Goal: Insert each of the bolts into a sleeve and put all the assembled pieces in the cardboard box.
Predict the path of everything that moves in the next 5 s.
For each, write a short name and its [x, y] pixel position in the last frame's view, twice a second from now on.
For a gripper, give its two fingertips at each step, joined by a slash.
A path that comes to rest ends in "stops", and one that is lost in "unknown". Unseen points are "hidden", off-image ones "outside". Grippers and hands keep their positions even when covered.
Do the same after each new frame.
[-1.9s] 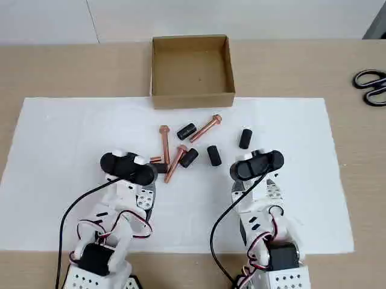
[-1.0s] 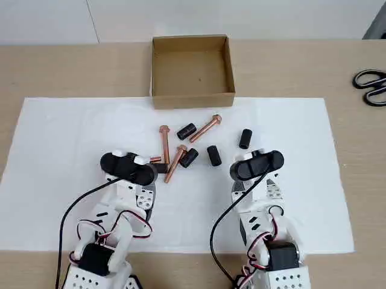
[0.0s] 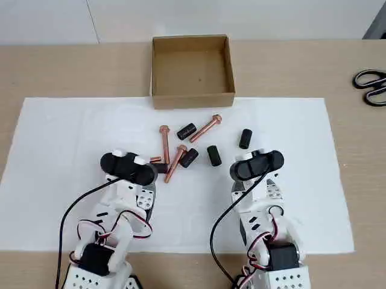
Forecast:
black sleeve: [245, 138] [245, 138] [245, 138] [245, 138] [245, 138] [245, 138] [246, 138] [246, 126] [249, 146] [238, 137] hidden
black sleeve: [214, 155] [214, 155] [214, 155] [214, 155] [214, 155] [214, 155] [212, 155] [204, 158] stops
left gripper: [139, 169]/[144, 170] [137, 166]/[142, 167] [136, 159]/[141, 160] [138, 147]/[143, 148] [129, 140]/[135, 140] [124, 138]/[130, 137] [123, 138]/[129, 136] [123, 137]/[129, 134] [129, 134]/[147, 130] [147, 135]/[168, 132] [152, 136]/[174, 135]
right gripper: [245, 164]/[250, 163] [251, 161]/[263, 158] [252, 151]/[278, 148] [240, 138]/[265, 137] [235, 132]/[259, 134] [236, 135]/[258, 139] [239, 137]/[255, 140] [241, 124]/[253, 126] [242, 141]/[256, 142] [230, 137]/[246, 134] [235, 138]/[250, 136]

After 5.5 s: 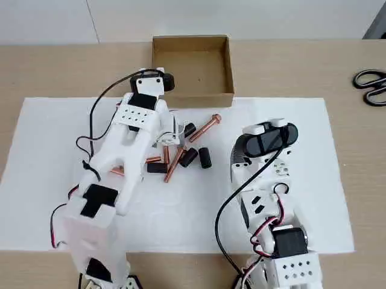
copper bolt: [165, 144] [165, 144] [165, 144] [165, 144] [161, 134] [153, 106] [133, 81] [126, 102] [166, 98] [189, 103] [197, 113]
left gripper: [157, 136]/[180, 137] [152, 134]/[175, 133] [151, 134]/[173, 133] [157, 134]/[173, 134] [156, 121]/[164, 121] [147, 92]/[156, 91] [124, 68]/[137, 66] [109, 92]/[128, 89] [148, 91]/[169, 89] [172, 92]/[193, 92] [181, 102]/[201, 102]
right gripper: [241, 140]/[255, 138] [240, 142]/[254, 140] [240, 143]/[254, 141] [240, 143]/[254, 141] [240, 143]/[254, 141] [240, 143]/[254, 141] [230, 141]/[244, 138] [206, 137]/[221, 130] [207, 135]/[222, 127] [201, 137]/[217, 128] [203, 136]/[218, 128]

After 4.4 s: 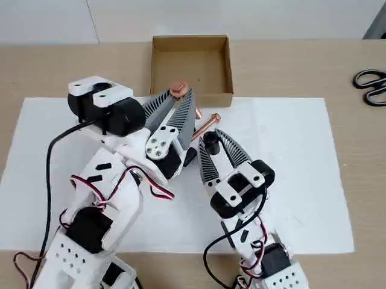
copper bolt: [187, 101] [195, 112] [203, 119] [206, 127] [209, 135] [212, 143] hidden hidden hidden hidden hidden
left gripper: [171, 90]/[191, 89] [180, 101]/[200, 101] [188, 107]/[207, 108] [168, 103]/[188, 105] [148, 99]/[170, 101] [128, 95]/[151, 98] [129, 108]/[146, 111] [129, 121]/[141, 123] [130, 135]/[135, 136] stops
right gripper: [201, 137]/[216, 129] [203, 135]/[219, 127] [200, 138]/[214, 129] [200, 138]/[215, 129] [200, 137]/[215, 129] [200, 137]/[216, 128] [204, 111]/[218, 104] [207, 84]/[220, 79] [211, 58]/[222, 55] [207, 55]/[234, 43] [204, 37]/[230, 25]

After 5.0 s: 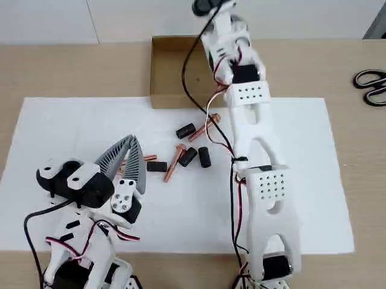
left gripper: [130, 135]/[135, 136] [130, 135]/[135, 136] [130, 135]/[135, 136] [132, 136]/[137, 137] [135, 138]/[139, 139] [135, 138]/[140, 139] [135, 138]/[140, 139] [135, 138]/[140, 139] stops
right gripper: [204, 37]/[230, 25] [210, 26]/[244, 14] [216, 14]/[258, 3] [228, 14]/[281, 4] [241, 16]/[306, 7] [223, 55]/[271, 51] [203, 99]/[230, 101] [201, 124]/[223, 128] [197, 145]/[218, 147] [193, 155]/[213, 155] [192, 156]/[211, 156]

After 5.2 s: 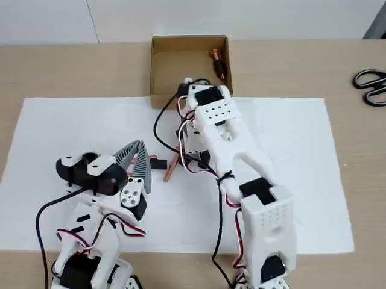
black sleeve: [204, 159] [207, 159] [215, 134] hidden hidden [259, 146] stops
left gripper: [138, 140]/[142, 141] [138, 140]/[142, 141] [141, 141]/[145, 142] [140, 145]/[145, 147] [138, 152]/[143, 153] [137, 145]/[143, 147] [115, 141]/[121, 139] [101, 151]/[112, 145] [100, 163]/[119, 152] [98, 173]/[123, 157] [98, 180]/[124, 160]
right gripper: [194, 157]/[210, 157] [201, 158]/[213, 157] [209, 133]/[222, 133] [225, 131]/[238, 132] [246, 145]/[261, 146] [254, 150]/[268, 150] stops

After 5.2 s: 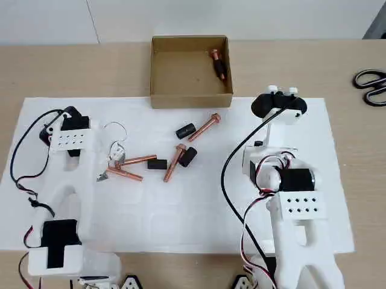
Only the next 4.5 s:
black sleeve: [259, 146] [259, 146] [259, 146] [259, 146] [259, 146] [259, 146] [259, 146] [253, 147] [240, 152] hidden
copper bolt: [122, 172] [122, 172] [122, 172] [121, 173] [120, 175] [119, 177] [119, 175] [119, 135] [124, 118] [119, 126]
left gripper: [98, 181]/[124, 161] [112, 181]/[139, 167] [106, 184]/[132, 168] [104, 184]/[126, 169] [103, 181]/[121, 169] [104, 180]/[117, 170] [107, 176]/[117, 167] [104, 133]/[114, 125] [105, 106]/[118, 99] [100, 113]/[117, 105]
right gripper: [253, 149]/[267, 148] [253, 149]/[267, 148] [253, 149]/[267, 148] [253, 149]/[267, 148] [253, 149]/[267, 148] [253, 149]/[267, 148] [253, 149]/[267, 148] [247, 151]/[262, 149] [234, 156]/[248, 153] [229, 136]/[243, 132]

